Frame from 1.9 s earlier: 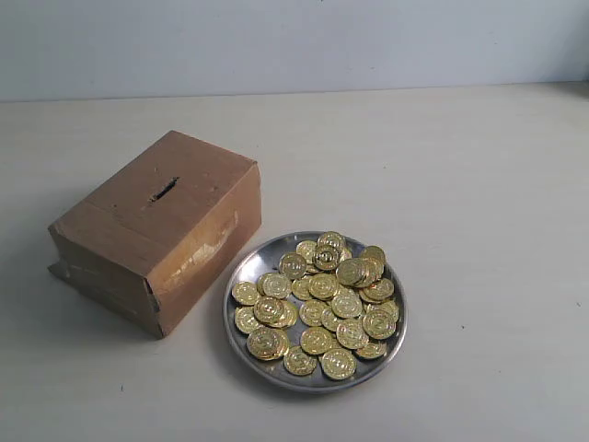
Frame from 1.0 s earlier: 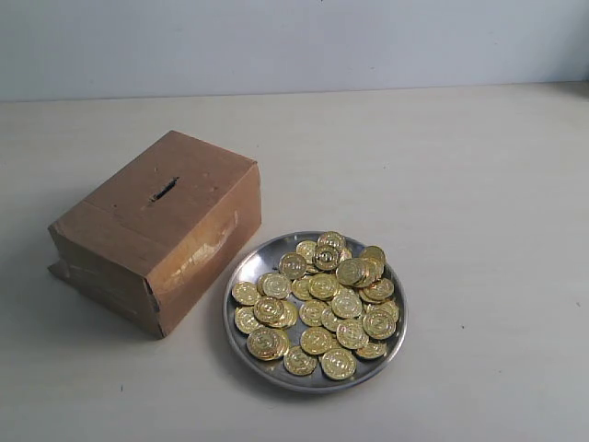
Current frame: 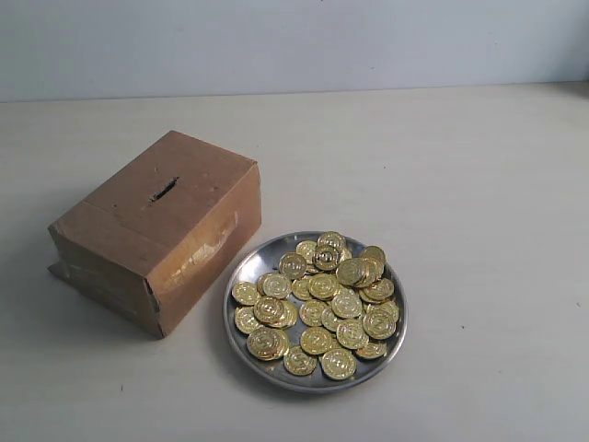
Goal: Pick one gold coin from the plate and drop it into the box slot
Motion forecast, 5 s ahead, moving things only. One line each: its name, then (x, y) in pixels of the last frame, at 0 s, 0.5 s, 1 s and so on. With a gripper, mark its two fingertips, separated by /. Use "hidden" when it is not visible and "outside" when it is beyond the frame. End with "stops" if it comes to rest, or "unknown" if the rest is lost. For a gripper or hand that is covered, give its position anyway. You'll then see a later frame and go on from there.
robot's right gripper: outside outside outside outside outside outside (456, 209)/(457, 209) (384, 214)/(384, 214) (361, 244)/(362, 244) (322, 265)/(323, 264) (313, 303)/(339, 269)

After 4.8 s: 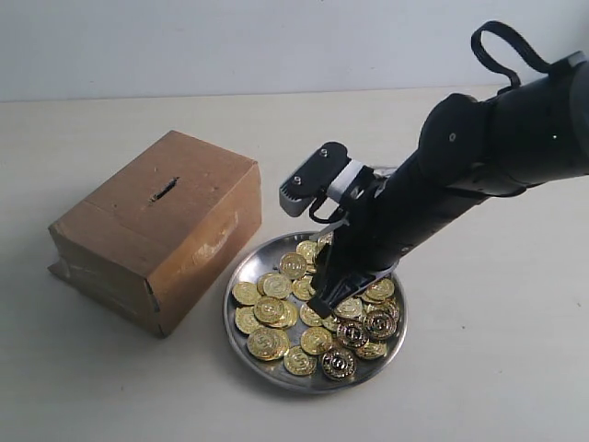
robot's right gripper: (316, 291)/(334, 268) (316, 303)/(336, 263) (312, 298)/(327, 258) (312, 296)/(327, 257) (309, 291)/(326, 253) (309, 291)/(326, 253) (309, 292)/(326, 254) (311, 301)/(328, 263) (312, 298)/(325, 270) (312, 296)/(325, 269) (308, 290)/(321, 262)

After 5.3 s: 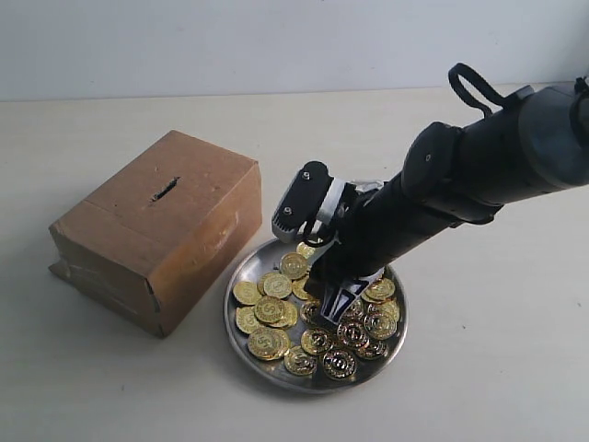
gold coin: hidden hidden hidden hidden hidden hidden hidden (304, 294) (304, 289) (303, 285) (301, 279)
robot's left gripper: outside outside outside outside outside outside outside outside outside outside outside/(4, 215)
robot's right gripper: (310, 293)/(324, 264) (318, 325)/(322, 293) (311, 303)/(311, 269) (302, 300)/(318, 262) (301, 302)/(316, 269) (300, 300)/(313, 272) (278, 302)/(289, 271) (305, 318)/(306, 281) (302, 317)/(303, 280) (302, 317)/(303, 280) (299, 299)/(303, 263)

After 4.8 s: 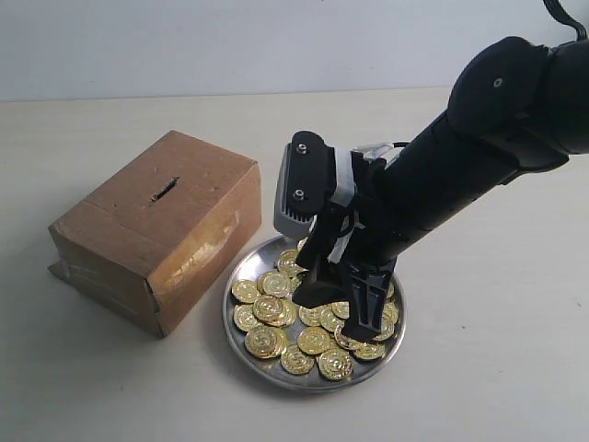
gold coin: (303, 282) (298, 274) (294, 267) (292, 265) (283, 252) (278, 246) (276, 252) (274, 258) (272, 264) (271, 270) (268, 270)
cardboard box with slot: (156, 231) (156, 231) (156, 231) (156, 231) (156, 231) (145, 231) (144, 228) (142, 224) stops
robot's left gripper: outside (90, 241)/(99, 220) (177, 226)/(182, 200) (226, 240)/(240, 218) (233, 251)/(248, 231) (259, 252)/(275, 233) (221, 209)/(231, 187) (207, 261)/(219, 237) (231, 281)/(249, 257) (231, 278)/(250, 249) (245, 295)/(266, 264)
robot's right gripper: (300, 303)/(303, 267) (299, 293)/(303, 257) (291, 287)/(296, 251) (289, 285)/(294, 249) (278, 271)/(285, 235) (272, 264)/(280, 228) (272, 264)/(280, 228) (272, 265)/(279, 228) (268, 284)/(274, 247) (267, 291)/(272, 254) (264, 290)/(270, 252)

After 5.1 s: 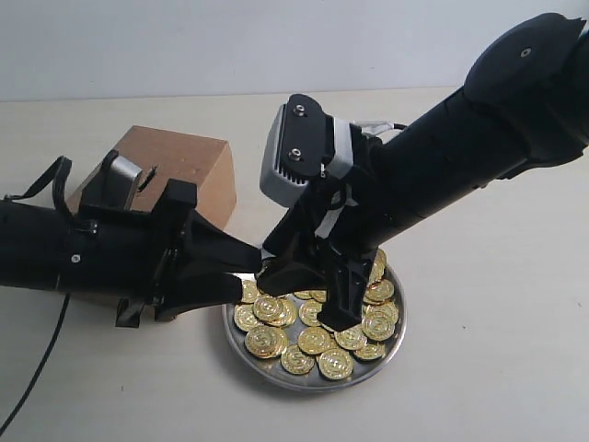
gold coin: (267, 270) (260, 267) (256, 266) (255, 266) hidden hidden (269, 262) (178, 163) hidden hidden hidden
robot's left gripper: (250, 290)/(270, 259) (267, 283)/(288, 252) (279, 277)/(300, 247) (279, 283)/(301, 252) (288, 269)/(290, 266) (288, 268)/(289, 267) (289, 255)/(290, 253) (215, 168)/(217, 168) (126, 86)/(128, 87) (154, 115)/(156, 115) (157, 147)/(158, 147)
robot's right gripper: (264, 290)/(270, 252) (256, 285)/(262, 247) (251, 285)/(258, 247) (251, 283)/(258, 246) (251, 283)/(258, 245) (251, 284)/(258, 244) (296, 219)/(308, 183) (356, 149)/(356, 149) (367, 154)/(367, 154) stops

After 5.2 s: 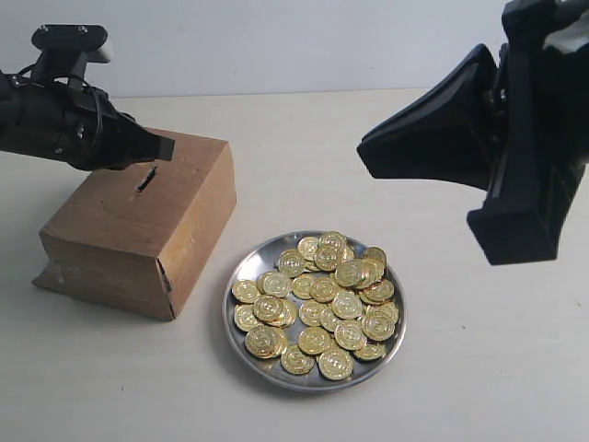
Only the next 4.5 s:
robot's left gripper: (159, 151)/(160, 151) (150, 175)/(151, 176) (135, 161)/(137, 161) (148, 173)/(150, 173) (154, 177)/(156, 178) (152, 175)/(159, 176) (147, 171)/(167, 177) (111, 116)/(135, 121) (75, 77)/(101, 83) outside
robot's right gripper: (366, 157)/(366, 157) (366, 157)/(366, 156) (366, 166)/(366, 165) (363, 165)/(363, 165) (363, 165)/(363, 165) (363, 165)/(363, 165) (363, 165)/(363, 165) (363, 166)/(363, 166) (363, 166)/(363, 165) (528, 27)/(528, 26)

